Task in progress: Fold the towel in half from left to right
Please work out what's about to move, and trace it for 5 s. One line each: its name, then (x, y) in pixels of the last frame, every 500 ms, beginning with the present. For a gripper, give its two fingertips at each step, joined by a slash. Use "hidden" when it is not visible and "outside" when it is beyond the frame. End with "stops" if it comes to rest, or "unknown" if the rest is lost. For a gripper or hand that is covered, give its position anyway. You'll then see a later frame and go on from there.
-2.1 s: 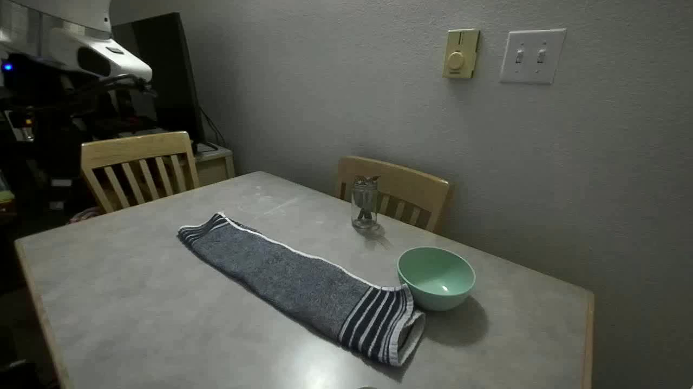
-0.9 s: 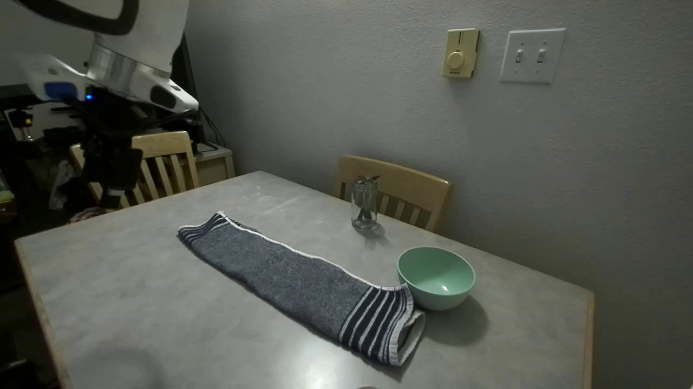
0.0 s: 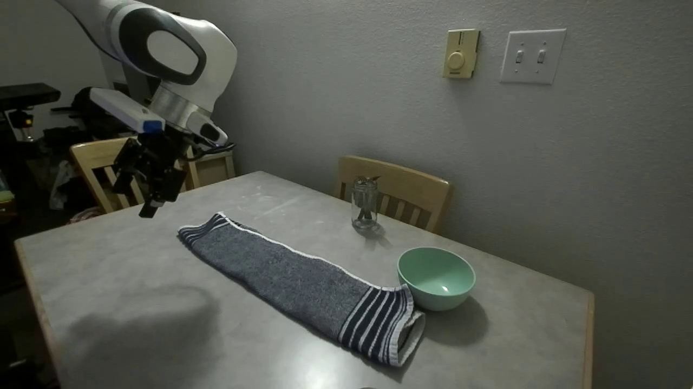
gripper: (148, 215)/(121, 193) (162, 215)/(133, 196) (177, 216)/(146, 198) (179, 215)/(149, 198) (197, 211)/(171, 199) (201, 215)/(177, 205) (202, 216)/(177, 206) (211, 214)/(189, 206) (221, 216)/(200, 209) (216, 217)/(195, 210) (212, 225)/(189, 219)

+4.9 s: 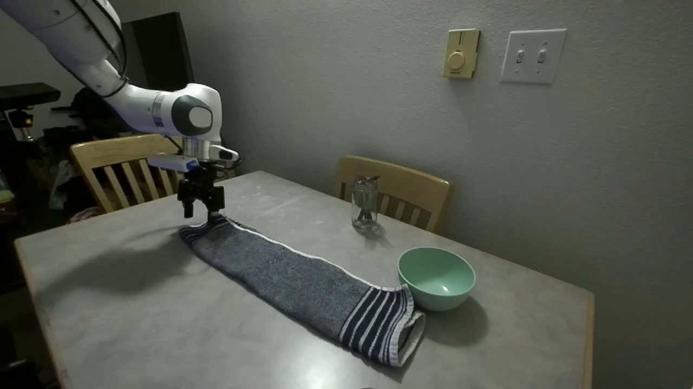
blue-gray striped towel: (307, 289) (307, 289) (307, 289) (307, 289) (305, 287) (302, 284) (299, 281) (294, 276) (287, 267) (282, 259) (279, 256)
gripper: (212, 223)/(190, 217) (213, 227)/(190, 221) (218, 228)/(195, 224) (219, 228)/(196, 225) (212, 227)/(199, 225) (209, 226)/(206, 225) (209, 222)/(206, 222) (214, 204)/(211, 204) (224, 181)/(221, 181) (219, 163)/(216, 163) (214, 152)/(211, 153)

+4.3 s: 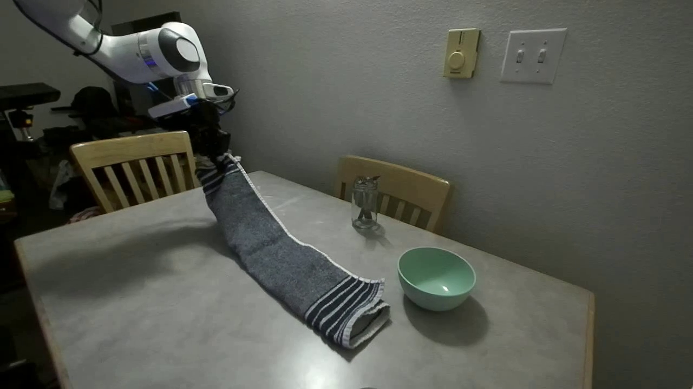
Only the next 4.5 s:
blue-gray striped towel: (283, 260) (280, 257) (278, 253) (279, 252) (286, 255) (294, 258) (307, 277) (321, 298) stops
gripper: (221, 168)/(219, 168) (215, 155)/(212, 156) (213, 153)/(210, 154) (223, 163)/(219, 164) (247, 170)/(243, 171) (273, 171)/(268, 173) (314, 184)/(308, 185) (332, 224)/(305, 226) (336, 213)/(284, 217) (303, 152)/(243, 157)

